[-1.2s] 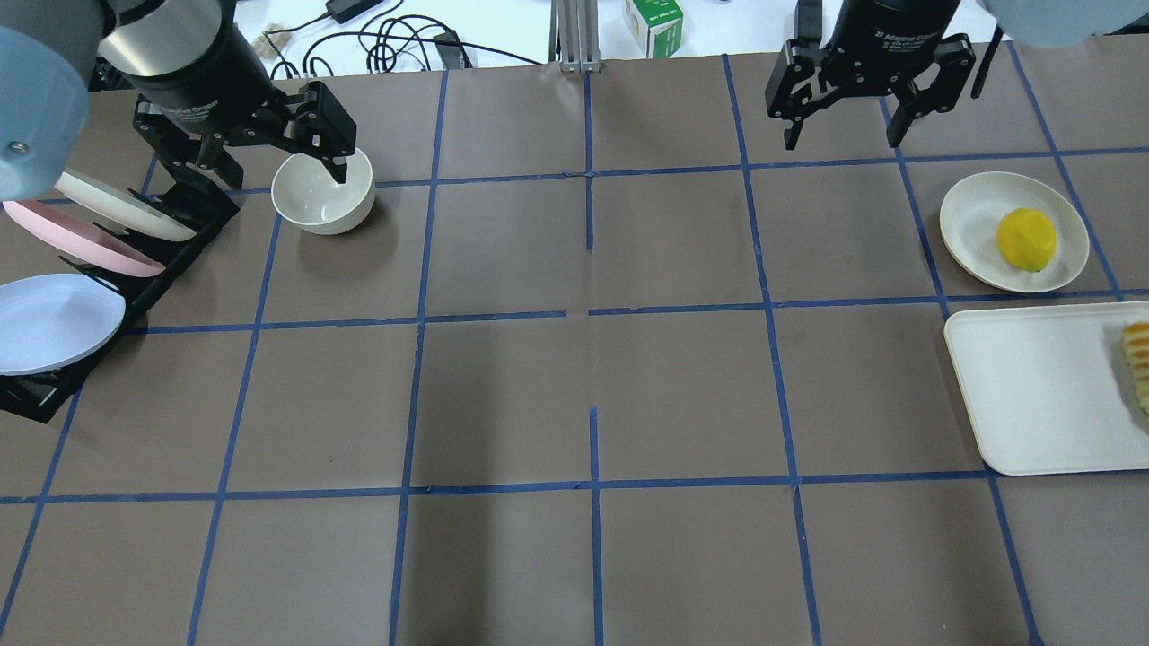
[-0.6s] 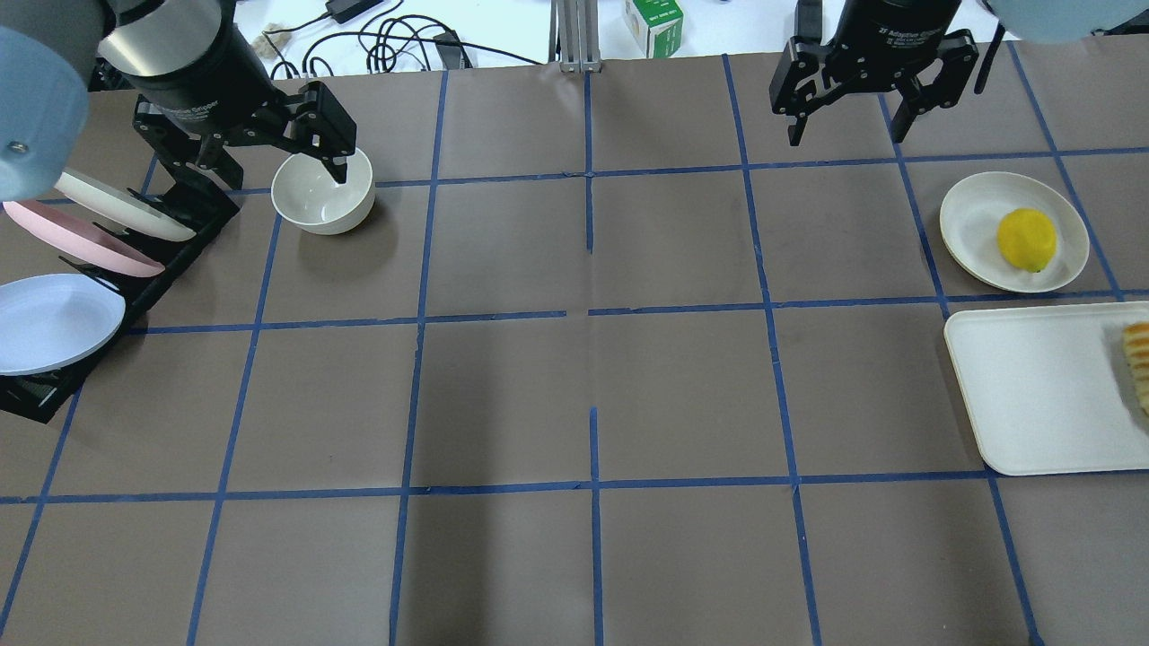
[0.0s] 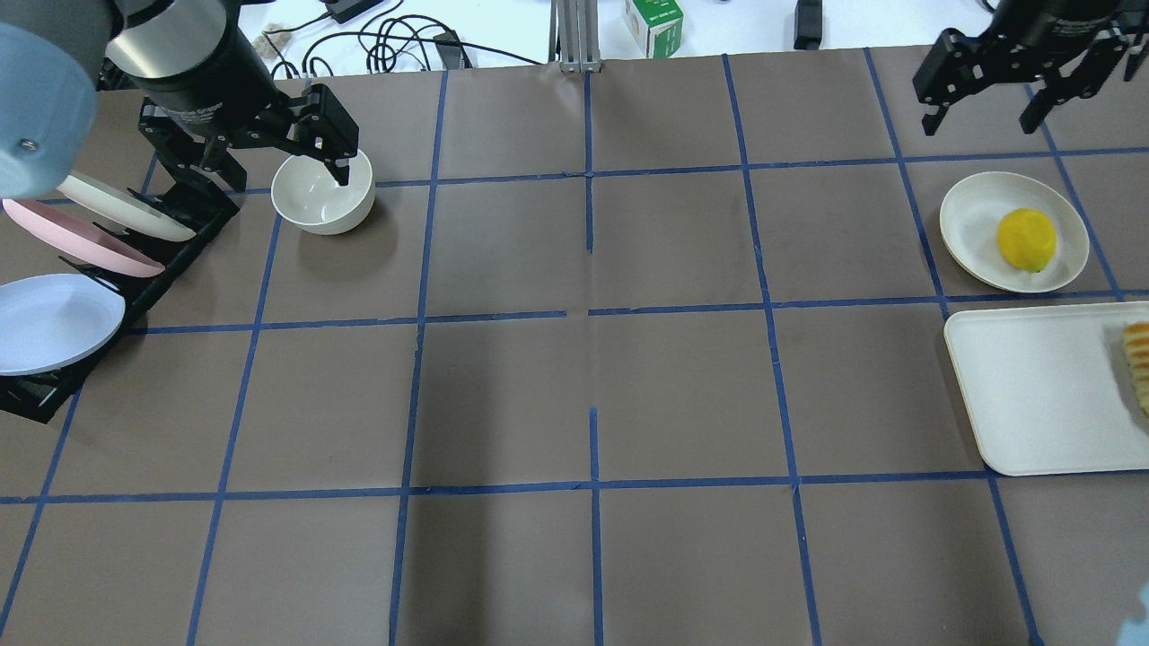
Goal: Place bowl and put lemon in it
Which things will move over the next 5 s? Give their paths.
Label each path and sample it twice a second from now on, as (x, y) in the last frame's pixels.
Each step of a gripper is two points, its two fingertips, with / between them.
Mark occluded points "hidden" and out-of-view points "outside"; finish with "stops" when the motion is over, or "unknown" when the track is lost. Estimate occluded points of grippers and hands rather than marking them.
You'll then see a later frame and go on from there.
white bowl: (323, 188) (323, 188) (323, 188) (323, 188) (323, 188) (323, 192) (394, 189) (481, 189) (533, 234) (574, 273) (572, 278)
yellow lemon: (1027, 239) (1027, 239) (1027, 239) (1028, 241) (1033, 240) (1059, 222) (1092, 201) (1104, 184) (985, 179) (867, 176) (759, 185)
robot's left gripper: (249, 183)/(342, 176) (204, 166)/(287, 157) (207, 173)/(272, 164) (236, 187)/(291, 180) (257, 200)/(304, 198) (284, 203)/(291, 203) (307, 192)/(307, 192) (443, 204)/(443, 204) (516, 261)/(516, 261) (524, 287)/(524, 287) (520, 284)/(530, 282)
robot's right gripper: (931, 130)/(1022, 128) (1013, 167)/(1088, 160) (1004, 225)/(1065, 214) (995, 244)/(1051, 232) (1001, 248)/(1039, 240) (1023, 227)/(1063, 218) (1059, 202)/(1105, 193) (1059, 186)/(1114, 179) (950, 179)/(1008, 175) (823, 180)/(879, 180) (732, 185)/(784, 188)

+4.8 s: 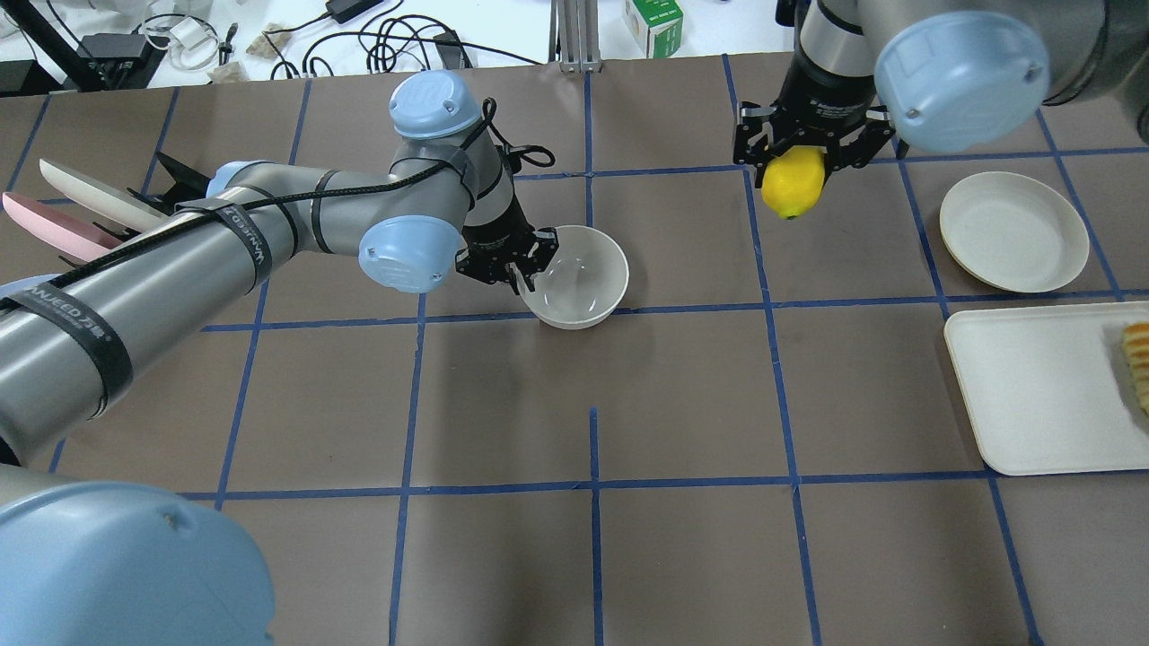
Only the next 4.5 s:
yellow lemon: (792, 181) (706, 194) (626, 220) (569, 259) (567, 275) (570, 279) stops
robot's left gripper: (525, 287)/(526, 287) (479, 264)/(527, 251) (358, 233)/(431, 228) (292, 218)/(373, 216) (280, 220)/(364, 218) (285, 225)/(374, 223) (272, 213)/(364, 211) (250, 206)/(343, 202) stops
robot's right gripper: (761, 183)/(815, 185) (678, 190)/(727, 196) (603, 215)/(647, 221) (551, 254)/(592, 258) (549, 272)/(590, 275) (535, 252)/(602, 257) (602, 215)/(682, 217) (720, 180)/(810, 179) (730, 183)/(822, 182) (731, 184)/(823, 182)

